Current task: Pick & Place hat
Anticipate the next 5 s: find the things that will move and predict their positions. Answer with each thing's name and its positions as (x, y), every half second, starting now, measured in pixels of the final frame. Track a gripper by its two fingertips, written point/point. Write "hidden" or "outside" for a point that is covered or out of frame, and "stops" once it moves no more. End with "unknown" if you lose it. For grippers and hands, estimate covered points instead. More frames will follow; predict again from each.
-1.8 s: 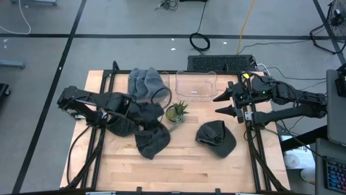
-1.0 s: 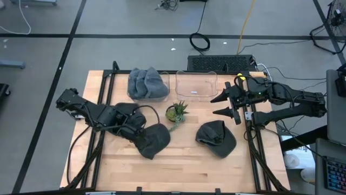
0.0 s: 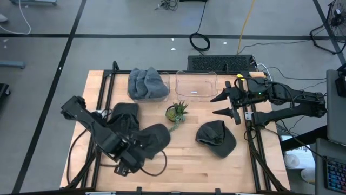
black baseball cap: (152, 140) (152, 140) (152, 139) (152, 138) (155, 139) (157, 136) (163, 126) (171, 101) (180, 78) (185, 63) (195, 61)
robot's left gripper: (137, 150)/(133, 161) (145, 151)/(140, 160) (146, 147)/(142, 156) (145, 150)/(145, 151) (149, 142)/(149, 142) (151, 135)/(151, 135) (164, 119)/(164, 119) (178, 91)/(178, 91) (179, 58)/(179, 58) (189, 47)/(189, 47) (197, 46)/(197, 46)
robot's right gripper: (213, 112)/(211, 102) (212, 109)/(211, 99) (212, 109)/(211, 99) (211, 107)/(211, 97) (210, 104)/(210, 94) (210, 104)/(210, 94) (207, 99)/(208, 87) (207, 88)/(211, 76) (209, 73)/(218, 62) (208, 72)/(220, 63) (206, 75)/(217, 67)

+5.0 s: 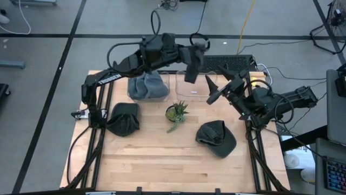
black baseball cap: (195, 61) (194, 61) (195, 64) (203, 70) (211, 76) (219, 82) (216, 86) (213, 89) (210, 86) (210, 81) (210, 77)
robot's left gripper: (197, 46)/(197, 46) (197, 46)/(197, 46) (200, 50)/(200, 50) (205, 54)/(205, 54) (204, 54)/(204, 54) (200, 68)/(200, 70) (169, 92)/(169, 94) (146, 90)/(146, 93) (144, 84)/(144, 88) (146, 89)/(146, 92) (145, 88)/(146, 92)
robot's right gripper: (206, 75)/(217, 67) (203, 77)/(213, 69) (197, 78)/(206, 70) (198, 78)/(206, 72) (202, 75)/(203, 74) (222, 71)/(223, 70) (227, 80)/(228, 80) (217, 83)/(217, 83) (212, 75)/(212, 74) (213, 65)/(214, 64) (212, 67)/(212, 66)

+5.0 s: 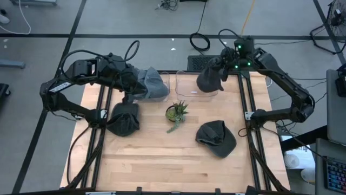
robot's right gripper: (212, 67)/(212, 66) (209, 71)/(210, 71) (208, 69)/(208, 68) (210, 73)/(211, 72) (213, 76)/(215, 75) (215, 71)/(220, 68) (218, 74)/(225, 66) (217, 89)/(222, 78) (209, 125)/(212, 114) (218, 159)/(218, 148) (219, 171)/(222, 160)

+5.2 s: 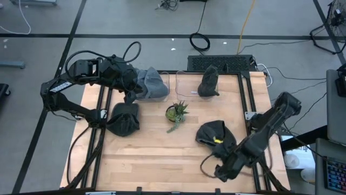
black baseball cap: (216, 139) (216, 139) (216, 139) (213, 138) (208, 126) (198, 101) (189, 79) (183, 67) (180, 61) (183, 66) (186, 75)
robot's left gripper: (142, 88)/(143, 91) (141, 89)/(142, 92) (140, 90)/(141, 93) (140, 90)/(141, 93) (140, 90)/(141, 93) (140, 89)/(141, 93) (144, 87)/(145, 90) (154, 70)/(154, 74) (153, 59)/(154, 64) (153, 62)/(153, 67) (156, 56)/(157, 59)
robot's right gripper: (217, 171)/(222, 161) (215, 159)/(221, 150) (214, 151)/(220, 144) (217, 147)/(217, 146) (216, 136)/(216, 136) (209, 112)/(209, 112) (197, 89)/(197, 89) (192, 77)/(192, 77) (190, 74)/(190, 74) (187, 75)/(187, 75) (189, 84)/(189, 84)

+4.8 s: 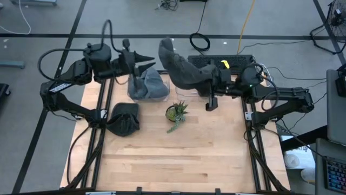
black baseball cap: (184, 69) (189, 82) (186, 84) (183, 86) (182, 88) (180, 91) (178, 94) (175, 94) (175, 94) (179, 93) (203, 87)
robot's left gripper: (155, 58)/(156, 62) (159, 66)/(159, 71) (165, 72)/(162, 85) (168, 84)/(163, 93) (164, 90)/(164, 90) (160, 96)/(160, 96) (155, 103)/(155, 103) (155, 102)/(155, 103) (155, 102)/(155, 103) (155, 102)/(155, 103) (147, 94)/(147, 97)
robot's right gripper: (188, 80)/(188, 80) (193, 91)/(193, 91) (191, 93)/(191, 93) (189, 92)/(189, 92) (188, 90)/(188, 90) (190, 105)/(187, 98) (211, 92)/(207, 84) (202, 89)/(199, 81) (196, 90)/(194, 85) (196, 87)/(196, 87) (208, 78)/(208, 78)

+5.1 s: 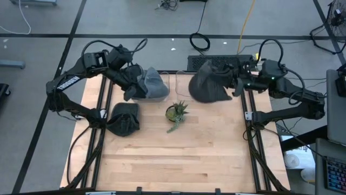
black baseball cap: (208, 86) (201, 75) (202, 74) (202, 77) (201, 80) (200, 83) stops
robot's left gripper: (145, 94)/(146, 97) (147, 92)/(147, 95) (147, 93)/(147, 96) (147, 93)/(147, 96) (147, 94)/(147, 98) (146, 97)/(146, 100) (146, 98)/(145, 101) (145, 99)/(144, 102) (144, 99)/(143, 102) (136, 104)/(137, 106) (129, 111)/(132, 114)
robot's right gripper: (210, 75)/(209, 75) (206, 60)/(206, 60) (204, 57)/(204, 57) (198, 63)/(199, 63) (197, 64)/(198, 64) (200, 71)/(200, 71) (207, 74)/(208, 74) (203, 72)/(208, 72) (192, 68)/(197, 64) (186, 73)/(189, 69) (187, 79)/(186, 74)

